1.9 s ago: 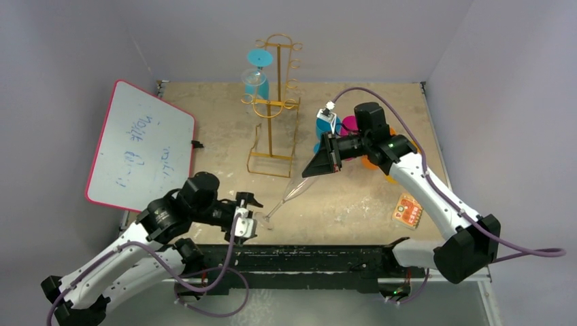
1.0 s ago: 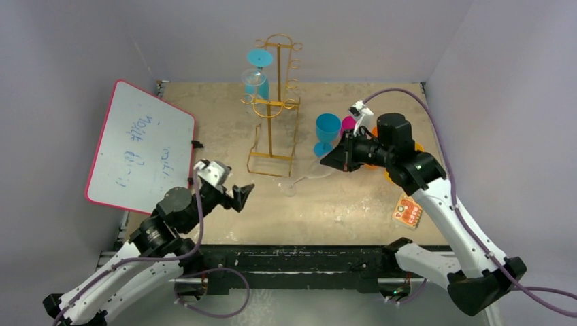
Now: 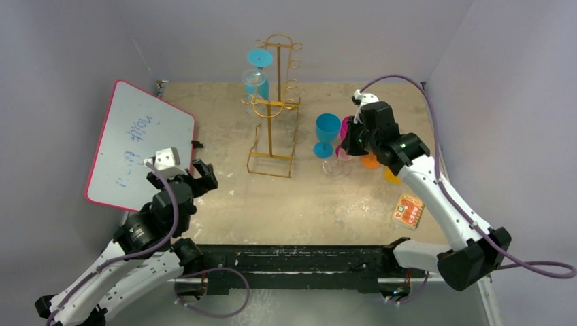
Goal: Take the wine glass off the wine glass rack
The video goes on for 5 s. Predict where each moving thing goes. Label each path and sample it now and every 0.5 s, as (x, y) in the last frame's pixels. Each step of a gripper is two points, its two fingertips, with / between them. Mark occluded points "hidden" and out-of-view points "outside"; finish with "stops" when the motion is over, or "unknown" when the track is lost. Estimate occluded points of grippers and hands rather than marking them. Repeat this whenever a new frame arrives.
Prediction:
robot's left gripper: (182, 172)/(210, 164) (183, 173)/(212, 166) (184, 173)/(213, 166) (184, 173)/(213, 166) (185, 173)/(214, 166) (186, 173)/(215, 166) (192, 166)/(221, 156) (184, 151)/(211, 136) (199, 122)/(231, 107) (195, 86)/(217, 67) (227, 84)/(240, 68)
robot's right gripper: (344, 144)/(344, 144) (331, 148)/(331, 148) (326, 144)/(327, 143) (325, 144)/(327, 143) (323, 141)/(327, 140) (324, 137)/(329, 136) (327, 157)/(346, 151) (342, 178)/(355, 171) (343, 168)/(357, 166) (349, 166)/(364, 169) (349, 164)/(364, 170)

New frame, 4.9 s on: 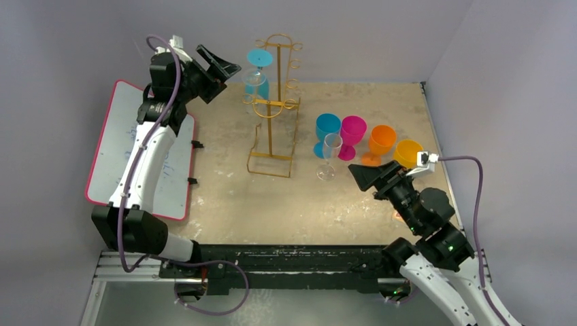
robot's left gripper: (225, 84)/(238, 67) (235, 89)/(247, 75) (242, 84)/(251, 76) (246, 78)/(250, 76) (246, 77)/(249, 75) (247, 79)/(251, 76) (246, 79)/(252, 75) (244, 75)/(246, 74) (244, 74)/(246, 73) (245, 74)/(246, 73) (243, 67)/(244, 66)
robot's right gripper: (350, 164)/(365, 170) (346, 163)/(361, 171) (352, 162)/(364, 173) (354, 162)/(365, 174) (353, 163)/(364, 176) (354, 165)/(366, 178) (357, 167)/(368, 181) (358, 167)/(370, 181) (359, 169)/(371, 184) (364, 171)/(375, 186) (366, 170)/(377, 186)

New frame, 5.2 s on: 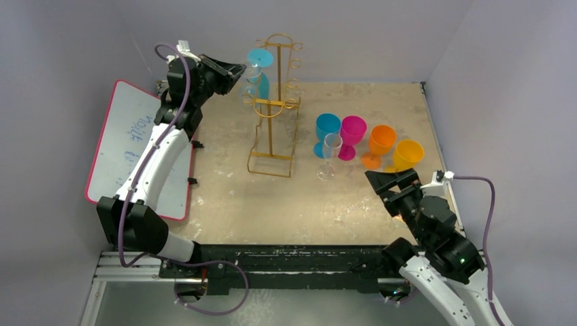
clear wine glass: (248, 87) (243, 85) (231, 92) (207, 113) (217, 143) (241, 179) (265, 181) (283, 179) (290, 182) (294, 181) (295, 178)
robot's left gripper: (243, 67)/(243, 65) (238, 68)/(239, 66) (224, 68)/(225, 67) (196, 88)/(197, 87) (219, 124)/(220, 123) (241, 160)/(242, 160) (268, 171)/(269, 171) (282, 170)/(283, 170) (288, 174)/(289, 174) (288, 178)/(293, 179) (290, 179)/(292, 179)
robot's right gripper: (367, 172)/(378, 187) (369, 171)/(379, 187) (369, 171)/(379, 187) (368, 168)/(377, 183) (361, 168)/(370, 179) (338, 165)/(349, 173) (301, 176)/(313, 177) (298, 183)/(303, 181) (299, 179)/(299, 179) stops

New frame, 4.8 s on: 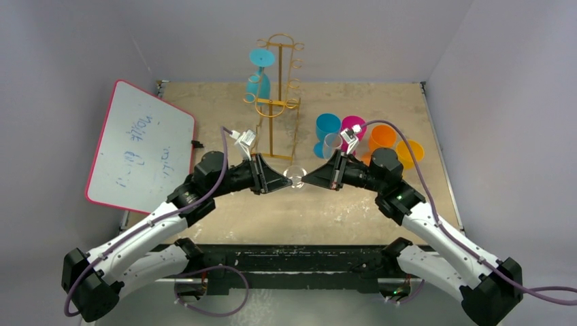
clear wine glass: (295, 178) (295, 177) (290, 177) (286, 181) (287, 193) (285, 192) (284, 190) (287, 193) (294, 194) stops
robot's left gripper: (289, 181)/(291, 181) (293, 179)/(293, 179) (284, 183)/(284, 183) (280, 195)/(281, 195) (275, 215)/(275, 217) (271, 219)/(271, 220) (269, 218)/(268, 220) (268, 220)/(268, 222) stops
robot's right gripper: (303, 178)/(303, 178) (301, 178)/(304, 179) (312, 168)/(320, 171) (320, 163)/(329, 168) (317, 160)/(329, 163) (302, 165)/(309, 162) (297, 163)/(304, 161) (300, 172)/(299, 169) (307, 175)/(305, 173) (306, 179)/(304, 177) (304, 179)/(303, 178)

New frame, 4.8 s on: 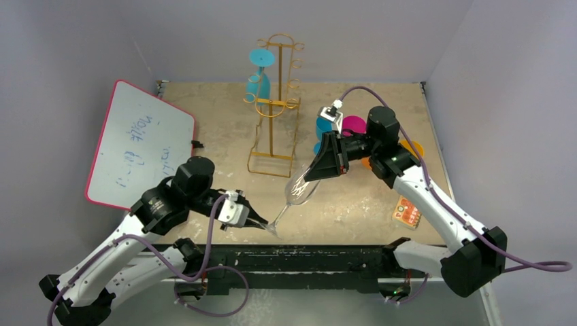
clear wine glass: (296, 195) (295, 195) (292, 195) (290, 194) (291, 193) (294, 193) (317, 188) (341, 184) (360, 178) (362, 168) (357, 166)
robot's left gripper: (267, 223)/(267, 225) (266, 221)/(265, 225) (262, 213)/(261, 224) (262, 208)/(261, 226) (260, 196)/(261, 222) (244, 171)/(258, 195) (212, 158)/(237, 161) (195, 160)/(222, 154) (194, 163)/(221, 156) stops
robot's right gripper: (305, 180)/(304, 179) (303, 179)/(302, 178) (302, 182)/(301, 181) (301, 182)/(301, 181) (300, 181)/(300, 181) (303, 183)/(303, 183) (318, 180)/(319, 180) (340, 178)/(342, 178) (356, 174)/(357, 174) (354, 163)/(356, 163) (349, 160)/(351, 160)

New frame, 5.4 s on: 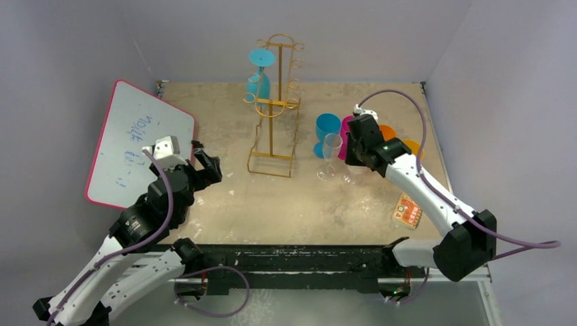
blue plastic wine glass: (260, 77) (260, 77) (260, 77) (260, 77) (260, 77) (260, 77) (260, 77) (260, 77) (260, 76) (252, 73) (244, 72)
robot's left gripper: (189, 165)/(217, 158) (189, 165)/(217, 158) (191, 165)/(219, 158) (190, 158)/(219, 149) (185, 154)/(215, 142) (179, 131)/(208, 115) (191, 112)/(217, 95) (230, 72)/(251, 56) (243, 65)/(258, 56) (247, 61)/(254, 58) (245, 57)/(249, 55)
robot's right gripper: (349, 157)/(351, 157) (348, 153)/(353, 153) (348, 150)/(356, 150) (351, 141)/(363, 142) (338, 157)/(358, 156) (328, 166)/(341, 165) (341, 165)/(351, 168) (338, 171)/(349, 173) (337, 174)/(349, 177) (333, 174)/(346, 177) (332, 174)/(345, 178)

